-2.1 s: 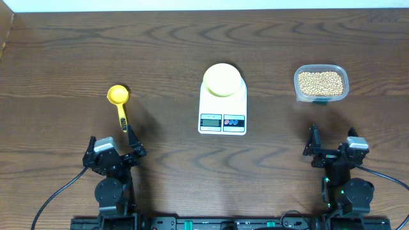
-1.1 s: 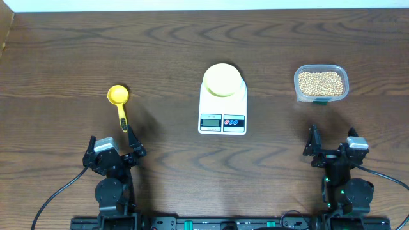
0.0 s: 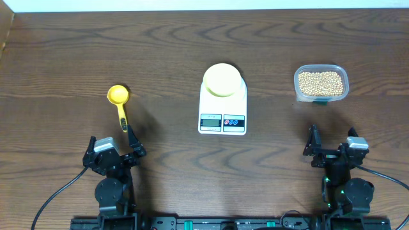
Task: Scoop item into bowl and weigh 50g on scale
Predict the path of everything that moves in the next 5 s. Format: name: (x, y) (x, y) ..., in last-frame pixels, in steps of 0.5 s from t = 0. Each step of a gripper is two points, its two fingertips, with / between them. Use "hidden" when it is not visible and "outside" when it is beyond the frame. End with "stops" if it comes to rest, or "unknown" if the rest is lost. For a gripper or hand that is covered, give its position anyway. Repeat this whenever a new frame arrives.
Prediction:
yellow measuring scoop: (119, 102) (119, 102) (119, 102) (119, 102) (119, 102) (119, 102) (120, 103) (121, 103) (123, 104) (124, 104) (123, 88)
robot's left gripper: (95, 136)/(128, 127) (95, 136)/(129, 127) (96, 125)/(131, 118) (102, 87)/(138, 83) (111, 66)/(145, 64) (98, 88)/(117, 83) (105, 91)/(119, 88) (109, 95)/(120, 93) (109, 99)/(123, 96) (111, 98)/(121, 96) (116, 97)/(117, 97)

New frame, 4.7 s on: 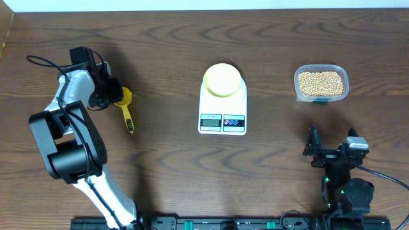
yellow measuring scoop: (124, 104) (122, 78) (150, 49) (176, 33) (190, 30) (207, 32) (216, 34) (224, 35) (228, 38) (229, 41) (239, 39)
robot's left gripper: (113, 98)/(119, 97) (112, 88)/(113, 87) (143, 40)/(144, 40) (164, 32)/(165, 31) (182, 35)/(182, 34) (199, 38)/(199, 37) (215, 42)/(216, 40) (218, 42)/(218, 41) (220, 46)/(220, 44) (220, 46)/(220, 45) (220, 53)/(223, 43)
robot's right gripper: (314, 126)/(349, 129) (314, 126)/(349, 129) (314, 126)/(349, 129) (314, 126)/(349, 129) (314, 126)/(349, 129) (305, 124)/(337, 120) (278, 68)/(299, 53) (249, 45)/(259, 33) (232, 43)/(236, 40) (234, 44)/(235, 43) (247, 36)/(247, 36)

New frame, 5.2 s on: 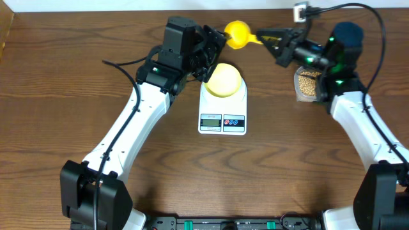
yellow measuring scoop: (246, 37) (273, 31) (253, 37) (237, 42) (235, 41) (228, 50) (228, 48) (228, 47) (228, 48) (253, 36) (289, 24)
robot's left gripper: (215, 59)/(228, 35) (204, 47)/(227, 33) (212, 47)/(227, 37) (220, 38)/(222, 36) (220, 38)/(221, 38) (209, 41)/(210, 41) (211, 42)/(212, 42) (210, 44)/(211, 44) (210, 44)/(211, 44) (193, 35)/(208, 33) (188, 86)/(202, 83)
robot's right gripper: (259, 33)/(259, 33) (282, 29)/(282, 29) (252, 39)/(252, 39) (246, 38)/(246, 38) (239, 40)/(244, 40) (242, 50)/(248, 51) (236, 55)/(240, 55) (237, 51)/(240, 51) (238, 51)/(238, 51) (265, 41)/(265, 41) (300, 30)/(300, 30)

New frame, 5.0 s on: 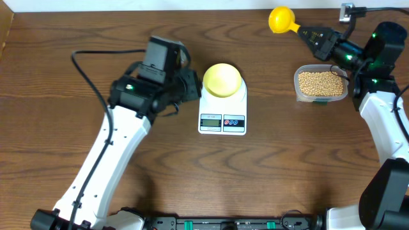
yellow measuring scoop: (289, 24) (292, 23) (298, 30) (306, 35) (317, 37) (309, 37) stops
robot's left gripper: (188, 86)/(202, 83) (216, 113)/(233, 118) (220, 113)/(235, 123) (208, 108)/(224, 117) (215, 109)/(229, 117) (225, 125)/(239, 133) (230, 122)/(243, 131) (229, 121)/(242, 130) (231, 113)/(244, 123) (231, 108)/(244, 118) (229, 110)/(242, 120)
robot's right gripper: (300, 30)/(300, 30) (301, 29)/(301, 29) (303, 30)/(303, 30) (316, 42)/(316, 42) (319, 39)/(319, 39) (313, 40)/(313, 40) stops

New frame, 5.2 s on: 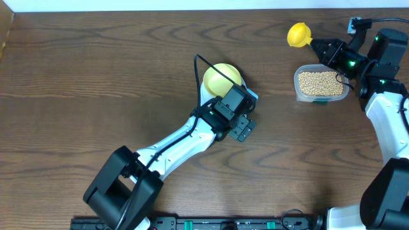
robot's left gripper: (226, 107)/(248, 125) (199, 96)/(224, 111) (187, 97)/(212, 115) (185, 105)/(206, 128) (177, 99)/(197, 122) (175, 95)/(195, 118) (168, 106)/(185, 131) (163, 101)/(180, 126) stops

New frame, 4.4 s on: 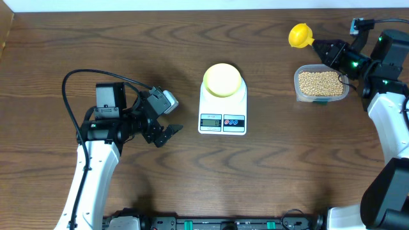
yellow measuring scoop: (309, 40) (308, 40) (306, 40) (310, 43) (321, 49) (331, 54) (334, 61) (339, 64) (329, 71) (330, 76) (336, 71)
robot's right gripper: (314, 43)/(314, 43) (313, 43)/(313, 43) (312, 43)/(312, 43) (317, 40)/(317, 40) (343, 34)/(343, 34) (335, 53)/(335, 53) (335, 59)/(335, 59) (342, 60)/(342, 60) (330, 67)/(330, 67) (330, 69)/(330, 69) (338, 67)/(338, 67)

